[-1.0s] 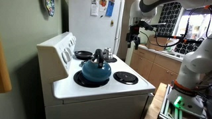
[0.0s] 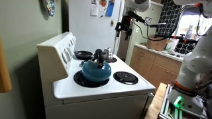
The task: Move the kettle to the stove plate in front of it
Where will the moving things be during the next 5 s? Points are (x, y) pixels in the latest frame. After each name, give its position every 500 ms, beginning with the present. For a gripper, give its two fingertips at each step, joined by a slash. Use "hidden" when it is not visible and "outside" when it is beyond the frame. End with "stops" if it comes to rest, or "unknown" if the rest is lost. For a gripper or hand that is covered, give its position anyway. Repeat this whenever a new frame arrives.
blue kettle: (96, 68) (96, 68) (96, 68) (96, 68) (96, 68) (96, 68) (96, 68) (96, 68) (97, 68) (98, 67) (101, 66)
gripper: (126, 40)/(118, 38) (125, 41)/(117, 38) (122, 39)/(113, 36) (116, 41)/(106, 39) (114, 42)/(104, 40) (104, 46)/(93, 43) (103, 53)/(93, 50) (101, 54)/(95, 53) (98, 56)/(98, 56) (98, 56)/(98, 56) (102, 54)/(102, 54)

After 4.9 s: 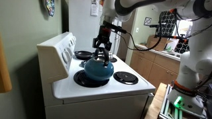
blue kettle: (99, 66) (107, 66) (115, 66) (117, 70) (120, 69) (123, 69) (125, 68) (125, 68) stops
gripper: (100, 55)/(100, 55) (110, 54)/(110, 54) (116, 54)/(116, 54) (118, 58)/(118, 58) (122, 58)/(122, 58) (125, 58)/(125, 58) (126, 58)/(126, 58) (127, 59)/(127, 59) (129, 58)/(125, 58) (133, 54)/(125, 54) (139, 43)/(132, 45)

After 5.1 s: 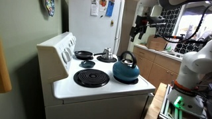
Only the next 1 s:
gripper: (139, 39)/(132, 41) (138, 31)/(131, 32) (138, 30)/(131, 31)

